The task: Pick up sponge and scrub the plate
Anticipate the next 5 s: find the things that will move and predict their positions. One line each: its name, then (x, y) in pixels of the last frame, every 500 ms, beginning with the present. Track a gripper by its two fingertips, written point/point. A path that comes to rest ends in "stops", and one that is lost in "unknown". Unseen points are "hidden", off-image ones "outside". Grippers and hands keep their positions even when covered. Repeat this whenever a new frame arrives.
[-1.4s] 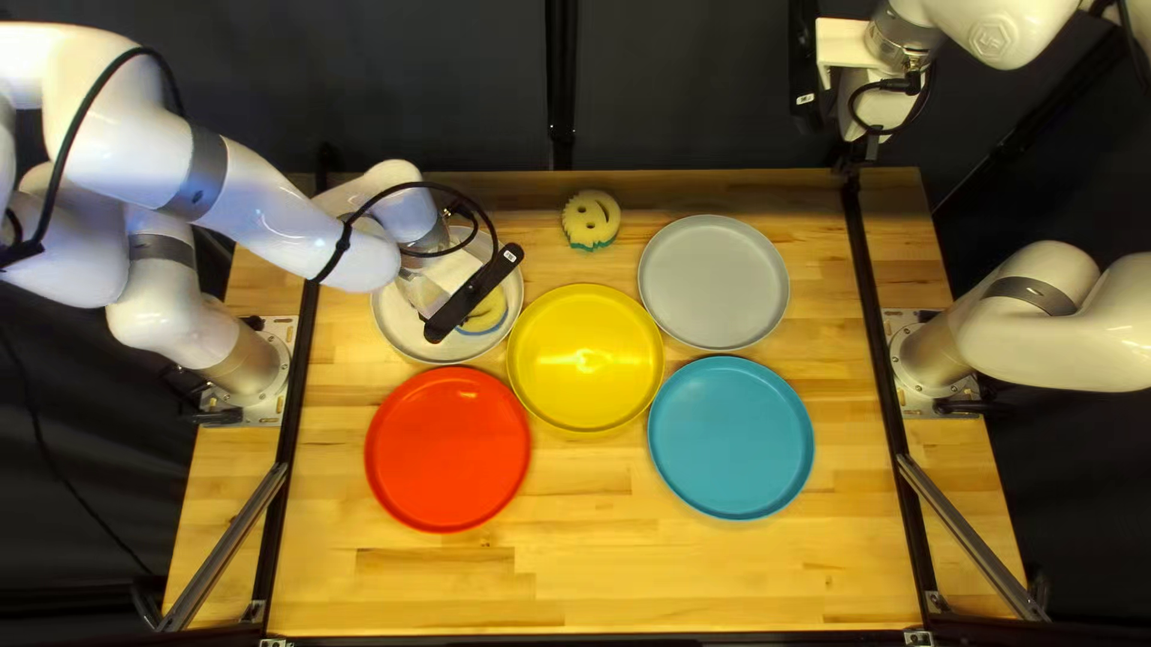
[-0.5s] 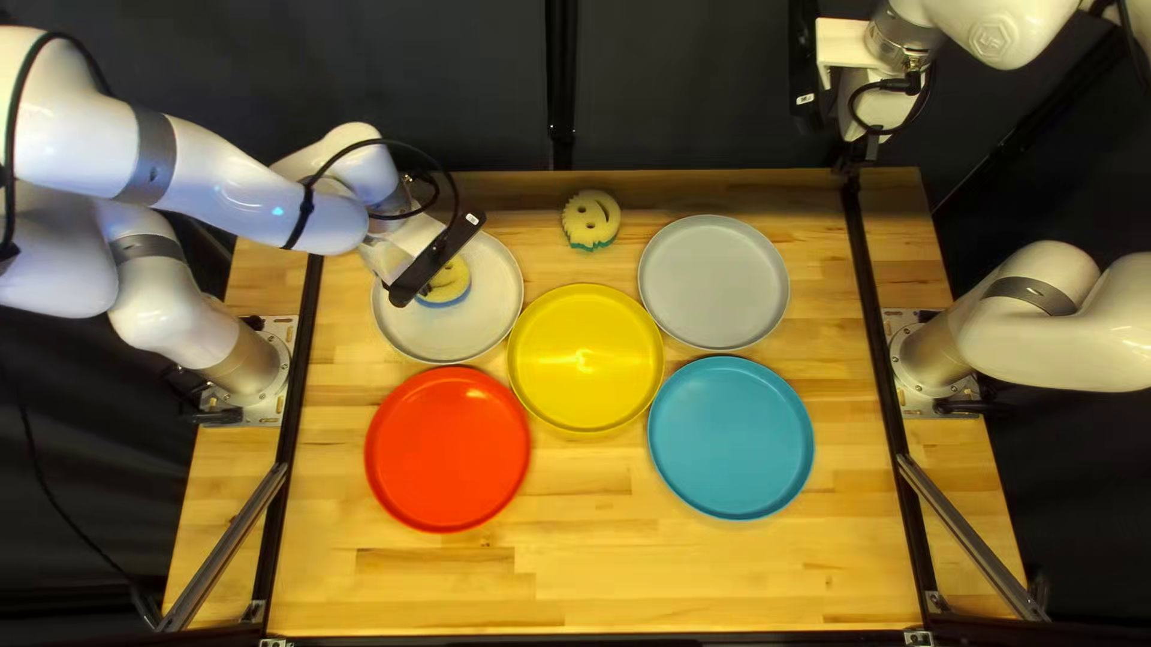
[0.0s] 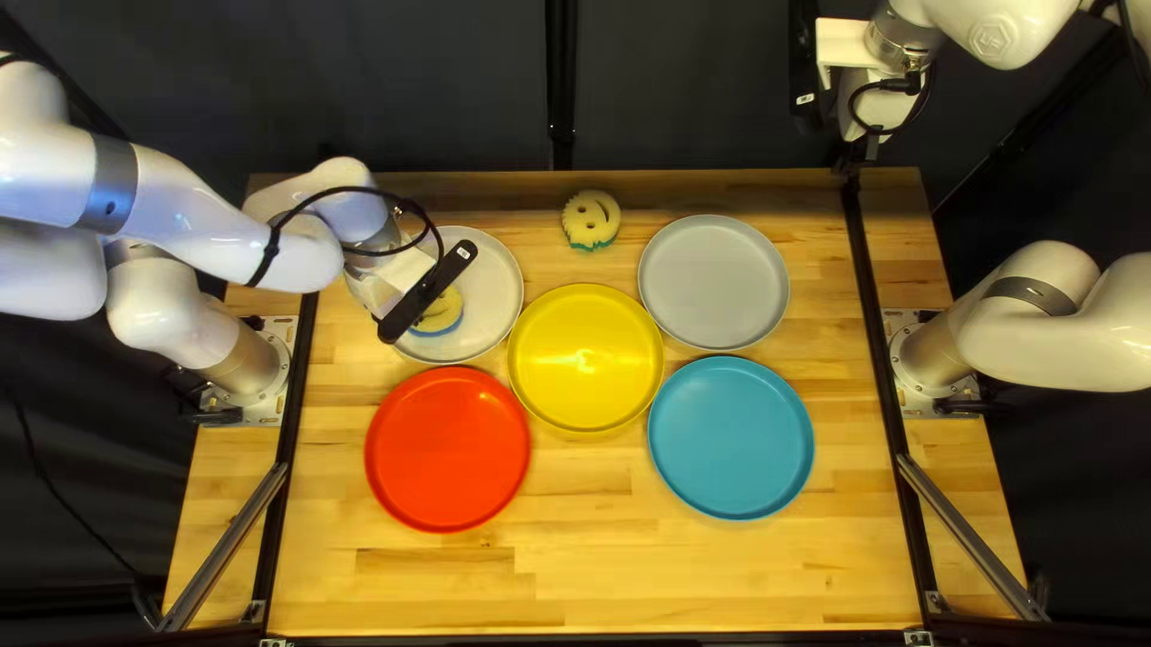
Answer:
yellow and blue smiley sponge: (435, 309) (447, 302) (458, 295) (470, 297) (456, 313) (439, 298) (431, 305) (428, 307) (432, 308) (442, 325) (456, 305)
robot's left gripper: (411, 318)/(411, 318) (402, 306)/(402, 306) (421, 291)/(421, 291) (448, 303)/(448, 303) (432, 327)/(432, 327) (410, 304)/(410, 304) (406, 314)/(406, 314) (405, 322)/(405, 322) (406, 301)/(406, 301) (419, 336)/(419, 336) (428, 298)/(428, 298)

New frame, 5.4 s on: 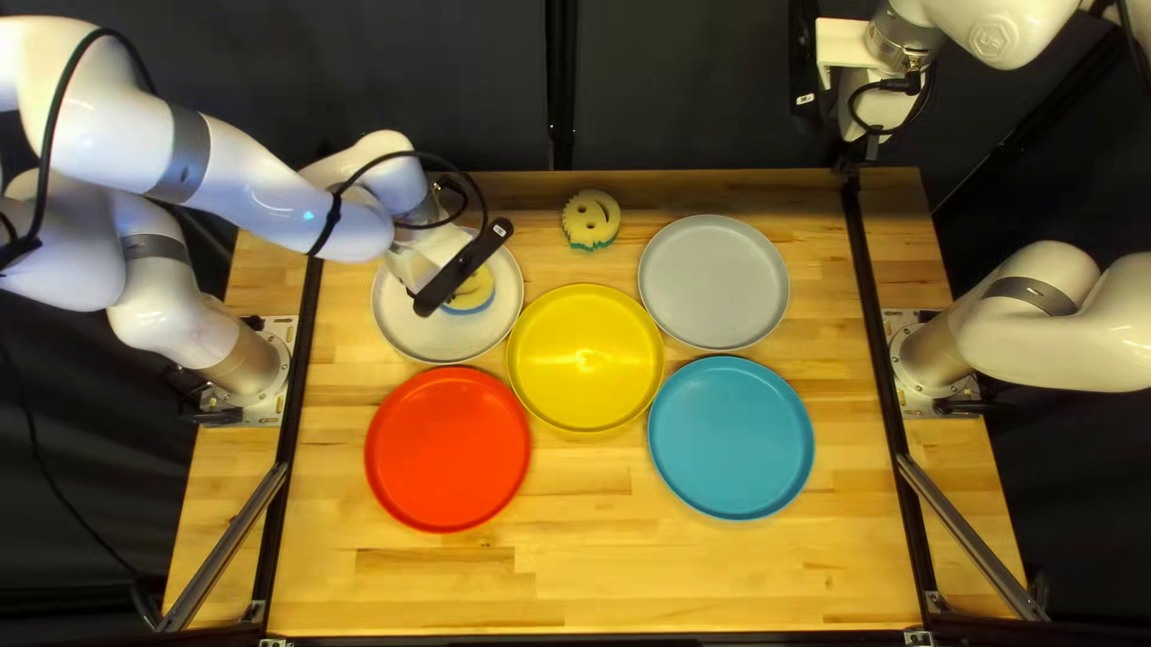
yellow and blue smiley sponge: (468, 288) (442, 309) (435, 306) (453, 303) (475, 300) (438, 306) (458, 307) (464, 290) (459, 285) (477, 307) (510, 337)
robot's left gripper: (444, 297)/(444, 297) (418, 317)/(418, 317) (395, 317)/(395, 317) (433, 312)/(433, 312) (450, 307)/(450, 307) (411, 315)/(411, 315) (432, 322)/(432, 322) (443, 295)/(443, 295) (431, 288)/(431, 288) (446, 305)/(446, 305) (485, 339)/(485, 339)

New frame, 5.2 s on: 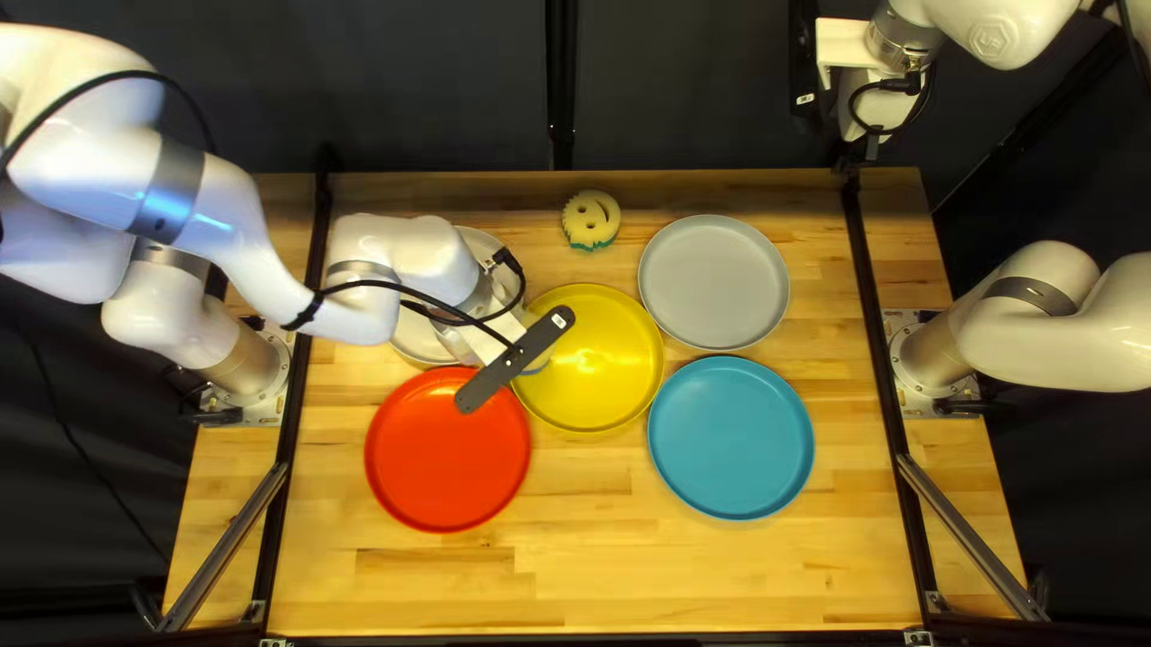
yellow and blue smiley sponge: (522, 349) (528, 358) (537, 357) (555, 354) (559, 354) (566, 358) (591, 369) (589, 380) (577, 391) (588, 371) (600, 356)
robot's left gripper: (496, 350)/(496, 350) (504, 359)/(504, 359) (504, 358)/(504, 358) (529, 356)/(529, 356) (531, 353)/(531, 353) (533, 356)/(533, 356) (558, 372)/(558, 372) (582, 367)/(582, 367) (553, 388)/(553, 388) (558, 373)/(558, 373) (579, 355)/(579, 355)

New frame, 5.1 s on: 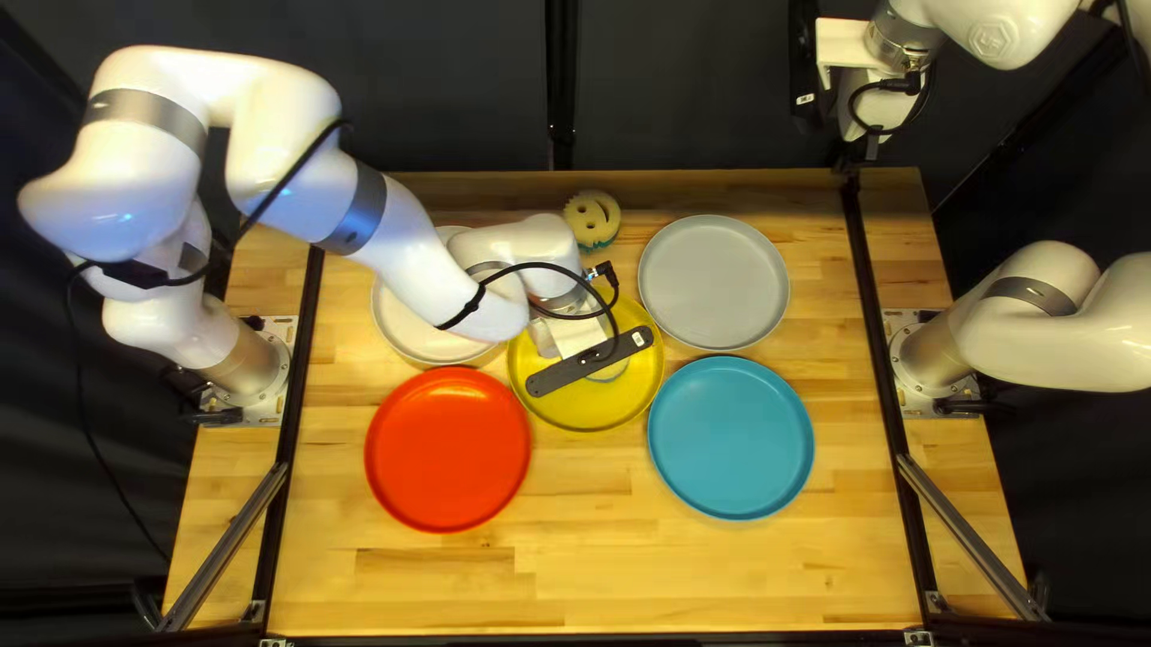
yellow and blue smiley sponge: (602, 354) (570, 354) (576, 338) (590, 329) (584, 339) (578, 350) (577, 357) (579, 362) (583, 368) (597, 376) (610, 379)
robot's left gripper: (574, 356)/(574, 356) (539, 358)/(539, 358) (544, 340)/(544, 340) (573, 332)/(573, 332) (570, 363)/(570, 363) (536, 366)/(536, 366) (569, 352)/(569, 352) (578, 354)/(578, 354) (549, 370)/(549, 370) (561, 380)/(561, 380) (590, 379)/(590, 379)

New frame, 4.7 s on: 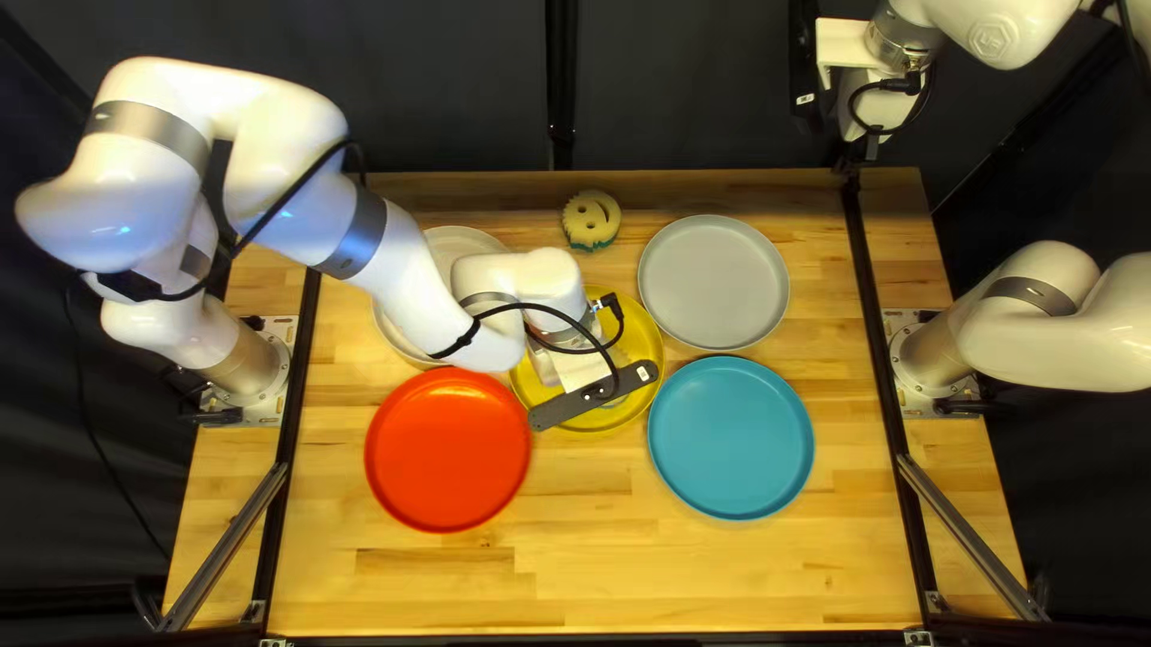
yellow and blue smiley sponge: (602, 379) (611, 379) (599, 375) (588, 371) (580, 365) (572, 360) (575, 352) (608, 337) (571, 335) (578, 331) (584, 340)
robot's left gripper: (575, 382)/(575, 382) (584, 378)/(584, 378) (545, 381)/(545, 381) (574, 368)/(574, 368) (580, 357)/(580, 357) (532, 366)/(532, 366) (549, 354)/(549, 354) (583, 337)/(583, 337) (538, 337)/(538, 337) (550, 332)/(550, 332) (583, 332)/(583, 332)

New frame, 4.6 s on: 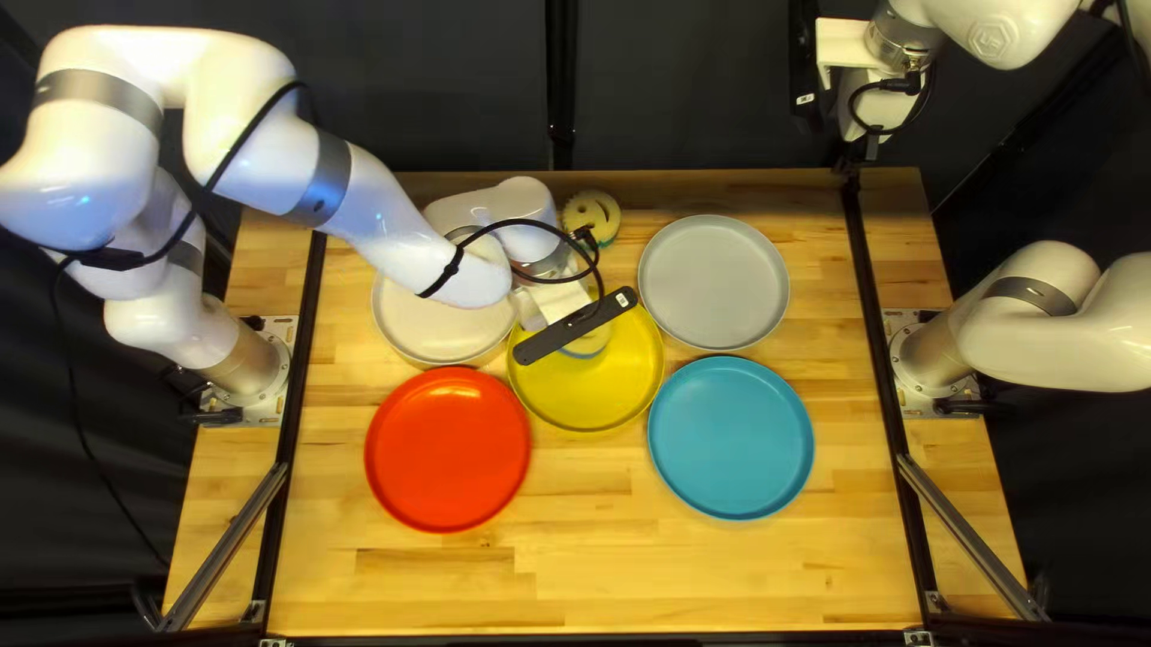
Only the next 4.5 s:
yellow and blue smiley sponge: (583, 331) (584, 343) (586, 354) (588, 366) (606, 379) (605, 435) (605, 490) (603, 513) stops
robot's left gripper: (556, 331)/(556, 331) (585, 337)/(585, 337) (547, 368)/(547, 368) (557, 369)/(557, 369) (579, 375)/(579, 375) (565, 472)/(565, 472) (578, 521)/(578, 521) (603, 488)/(541, 510) (575, 359)/(517, 388) (495, 233)/(440, 266)

